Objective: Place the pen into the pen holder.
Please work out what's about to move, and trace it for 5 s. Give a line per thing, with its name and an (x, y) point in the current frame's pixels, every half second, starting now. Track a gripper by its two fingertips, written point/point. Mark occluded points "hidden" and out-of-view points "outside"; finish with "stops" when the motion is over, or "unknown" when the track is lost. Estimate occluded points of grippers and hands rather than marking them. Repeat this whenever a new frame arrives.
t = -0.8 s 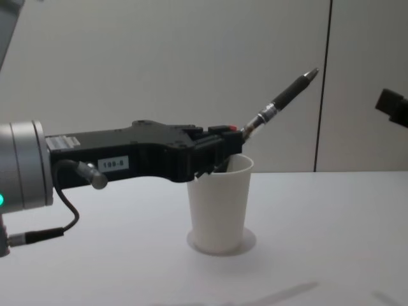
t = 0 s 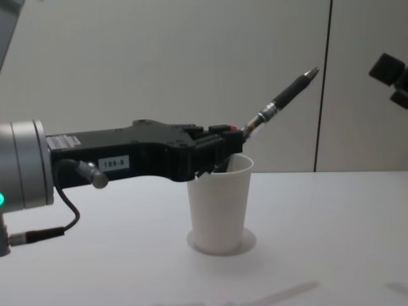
black and silver pen: (258, 122) (258, 122) (258, 122) (258, 122) (258, 122) (258, 121) (259, 119) (258, 116) (263, 109) (288, 95) (312, 78)
left gripper: (241, 141)/(229, 134) (241, 141)/(229, 134) (241, 141)/(229, 134) (241, 141)/(229, 134) (241, 141)/(229, 134) (241, 141)/(229, 134) (241, 141)/(229, 134) (247, 143)/(226, 132) (259, 148)/(218, 129) (263, 150)/(214, 128) (263, 150)/(213, 128)
right gripper: (377, 64)/(395, 95) (346, 71)/(360, 105) (314, 77)/(325, 115) (282, 84)/(290, 124) (275, 78)/(279, 112) (273, 76)/(274, 98) (274, 74)/(274, 88) (272, 70)/(272, 85) (275, 65)/(275, 80) (296, 54)/(298, 67) (319, 37)/(321, 49)

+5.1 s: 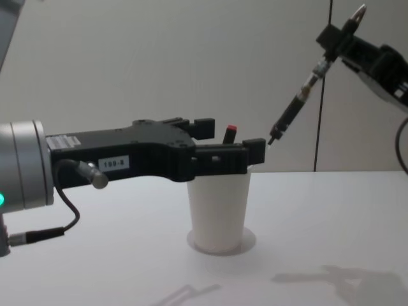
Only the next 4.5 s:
black and silver pen: (317, 75) (303, 73) (289, 71) (274, 82) (260, 93) (244, 133) (226, 190) stops
right gripper: (323, 33)/(325, 45) (306, 33)/(310, 42) (289, 34)/(295, 40) (274, 47)/(281, 50) (260, 59)/(267, 60) (241, 70)/(254, 72) (219, 80)/(241, 83) (220, 73)/(253, 78) (236, 64)/(272, 68) (248, 60)/(285, 63)

